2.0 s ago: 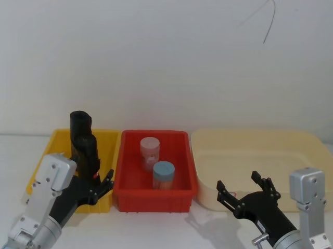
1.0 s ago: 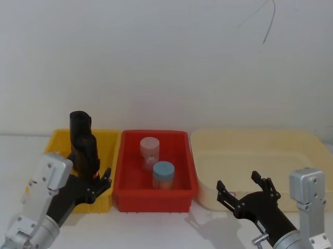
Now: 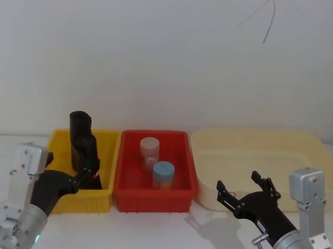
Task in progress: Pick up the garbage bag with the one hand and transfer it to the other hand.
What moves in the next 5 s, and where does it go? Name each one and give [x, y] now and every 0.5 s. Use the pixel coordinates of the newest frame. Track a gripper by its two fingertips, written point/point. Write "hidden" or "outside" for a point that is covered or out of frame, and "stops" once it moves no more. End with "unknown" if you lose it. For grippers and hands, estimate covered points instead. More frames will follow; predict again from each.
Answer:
black garbage bag roll: [87, 165] [87, 165] [88, 163] [91, 159] [102, 140] [136, 125] [177, 129] [195, 141] [197, 145] stops
robot's left gripper: [56, 157]/[91, 165] [72, 147]/[105, 156] [82, 136]/[104, 141] [84, 129]/[102, 133] [100, 108]/[118, 113] [136, 91]/[154, 100] [180, 94]/[197, 104] [201, 106]/[216, 117] [204, 111]/[219, 122] stops
robot's right gripper: [217, 184]/[251, 174] [218, 184]/[251, 174] [218, 184]/[251, 174] [218, 184]/[251, 174] [218, 184]/[251, 174] [218, 184]/[251, 174] [218, 184]/[251, 174] [218, 184]/[251, 174] [212, 183]/[245, 171] [188, 181]/[219, 165] [187, 175]/[217, 161]

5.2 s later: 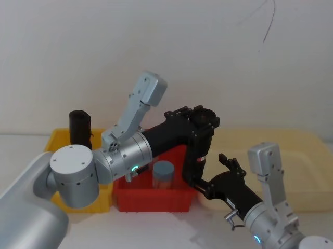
black garbage bag roll: [198, 146] [197, 146] [189, 145] [183, 143] [182, 141] [182, 141] [184, 143] [188, 147] [191, 151] [196, 153] [204, 152]
robot's left gripper: [205, 112]/[220, 123] [205, 112]/[220, 124] [205, 112]/[219, 123] [205, 112]/[220, 123] [205, 112]/[220, 124] [205, 112]/[220, 124] [205, 113]/[220, 124] [205, 113]/[220, 124] [201, 110]/[224, 127] stops
robot's right gripper: [188, 171]/[218, 157] [175, 160]/[204, 147] [162, 150]/[184, 140] [161, 144]/[176, 137] [159, 142]/[174, 135] [159, 142]/[174, 135] [163, 143]/[179, 136] [170, 146]/[186, 139] [173, 147]/[188, 140] [182, 145]/[198, 139] [187, 144]/[202, 139]

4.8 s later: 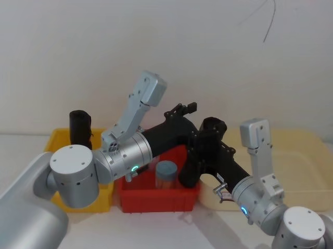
black garbage bag roll: [202, 152] [208, 151] [214, 151] [230, 146] [250, 144] [274, 140] [279, 161] stops
blue-lidded toothpick jar: [166, 177] [169, 177] [171, 177] [176, 177] stops
red plastic bin: [157, 171] [160, 171] [163, 171] [166, 172] stops
beige plastic tub: [265, 169] [267, 169] [268, 168] [272, 168] stops
robot's left gripper: [199, 109]/[225, 128] [199, 109]/[225, 128] [199, 109]/[225, 128] [199, 109]/[225, 128] [199, 109]/[225, 128] [199, 109]/[225, 128] [199, 109]/[225, 128] [199, 109]/[225, 128] [197, 107]/[224, 127] [174, 90]/[202, 109] [133, 71]/[165, 87]
robot's right gripper: [187, 144]/[202, 138] [188, 145]/[203, 140] [201, 142]/[216, 139] [220, 135]/[234, 137] [245, 126]/[257, 133] [281, 114]/[291, 125] [297, 98]/[318, 118] [293, 88]/[320, 104] [275, 90]/[307, 98] [241, 107]/[273, 105] [197, 130]/[228, 120]

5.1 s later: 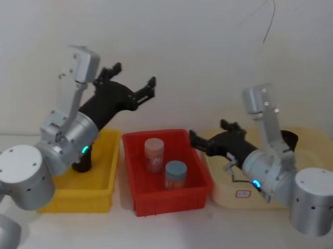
robot's left gripper: [122, 68]/[155, 83] [73, 57]/[110, 70] [24, 51]/[66, 61] [7, 48]/[50, 58] [1, 48]/[46, 57] stops
robot's right gripper: [188, 135]/[218, 124] [150, 160]/[178, 145] [150, 172]/[177, 157] [157, 172]/[178, 160] [162, 167]/[179, 157] [164, 165]/[190, 153] [161, 168]/[187, 156] [164, 168]/[189, 157] [160, 170]/[185, 159] [159, 171]/[178, 163] [160, 168]/[176, 161]

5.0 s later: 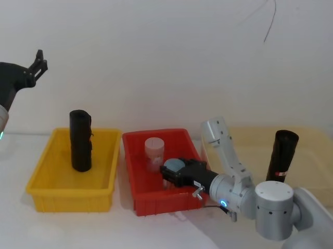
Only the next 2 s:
blue-lidded toothpick jar: [173, 175] [183, 152] [207, 134] [221, 142] [232, 156]
robot's right gripper: [160, 168]/[176, 161] [169, 142]/[186, 135] [194, 123]/[211, 116] [223, 123]/[243, 117] [226, 132]/[254, 124]

